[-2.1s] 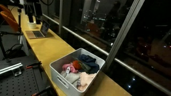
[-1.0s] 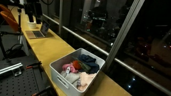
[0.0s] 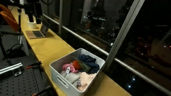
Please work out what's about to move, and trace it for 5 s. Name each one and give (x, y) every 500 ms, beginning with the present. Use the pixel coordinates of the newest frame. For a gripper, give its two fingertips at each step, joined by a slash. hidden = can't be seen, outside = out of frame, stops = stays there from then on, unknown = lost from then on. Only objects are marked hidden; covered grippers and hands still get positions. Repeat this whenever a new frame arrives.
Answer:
navy blue cloth: (88, 63) (88, 63) (88, 63) (88, 63) (88, 63) (88, 63) (88, 63) (89, 64) (89, 65) (88, 62) (86, 53)
gripper: (39, 24)/(32, 22) (39, 24)/(33, 22) (54, 19)/(47, 21) (73, 25)/(64, 26) (85, 36)/(75, 35) (92, 42)/(83, 41) (93, 52)/(84, 51) (92, 62)/(83, 60) (88, 67)/(83, 64) (87, 60)/(86, 60) (86, 44)/(85, 43)

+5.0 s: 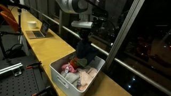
navy blue cloth: (86, 53) (77, 30) (59, 12) (57, 25) (58, 44) (56, 54) stops
gripper: (86, 44)/(85, 43) (80, 19)/(79, 19) (61, 1)/(60, 1) (61, 16)/(60, 16) (61, 35)/(60, 35) (65, 37)/(59, 36) (74, 36)/(64, 37) (84, 42)/(73, 44) (87, 51)/(77, 52) (88, 58)/(79, 59) (85, 61)/(80, 62)

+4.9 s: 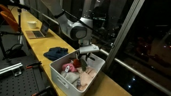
orange plush toy with green leaves: (79, 63) (79, 63) (79, 48) (73, 40) (65, 35) (61, 47) (61, 53) stops
gripper: (86, 61)/(79, 62) (83, 61)/(81, 61) (82, 48)/(81, 48) (75, 25)/(74, 26) (66, 27)/(65, 27) (61, 39)/(60, 39) (63, 48)/(55, 48) (72, 52)/(59, 54) (85, 46)/(72, 50) (84, 60)/(73, 63) (84, 71)/(74, 74)

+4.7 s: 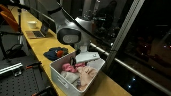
light grey cloth: (71, 78) (71, 78) (71, 79) (72, 79) (71, 72) (68, 58) (59, 37) (50, 21) (47, 22) (43, 23) (45, 31)
peach cloth: (86, 77) (86, 78) (86, 79) (87, 78) (86, 74) (83, 66) (76, 46) (67, 29) (61, 29) (55, 29) (58, 36)
lilac patterned cloth: (79, 81) (79, 81) (79, 81) hidden hidden (73, 68) (67, 52) (58, 35) (53, 35) (49, 34) (51, 40)
pink cloth: (73, 67) (73, 67) (72, 67) (72, 67) (71, 68) (68, 70) stops
gripper: (85, 65)/(74, 68) (83, 76)/(72, 78) (82, 77)/(75, 79) (81, 79)/(78, 79) (82, 72)/(81, 72) (83, 50)/(82, 51) (74, 22)/(72, 22) outside/(59, 0) (53, 4)/(52, 4) (52, 13)/(51, 13) (56, 19)/(54, 19)

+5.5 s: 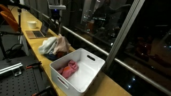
light grey cloth: (48, 46) (46, 50) stops
gripper: (60, 27)/(57, 28) (66, 27)/(58, 28) (76, 29)/(65, 32) (82, 44)/(72, 50) (81, 54)/(71, 60) (86, 60)/(76, 66) (92, 68)/(82, 73) (95, 69)/(85, 73) (89, 75)/(79, 79) (83, 83)/(73, 88) (83, 82)/(73, 87)

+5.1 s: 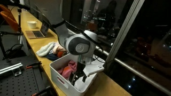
pink cloth: (68, 70) (68, 70) (67, 70) (67, 73) (66, 76) stops
small grey sock: hidden hidden hidden hidden hidden (86, 82) (87, 51) (74, 35) (61, 41) (53, 44) (53, 43)
white plastic basket: (77, 73) (77, 73) (77, 73) (76, 76) (77, 78) stops
gripper: (83, 82)/(73, 87) (85, 80)/(76, 85) (86, 83)/(77, 87) outside outside (90, 87)/(89, 87) (93, 51)/(92, 51) (74, 26)/(73, 26) (58, 24)/(56, 24) (60, 30)/(55, 31) (70, 40)/(61, 42)

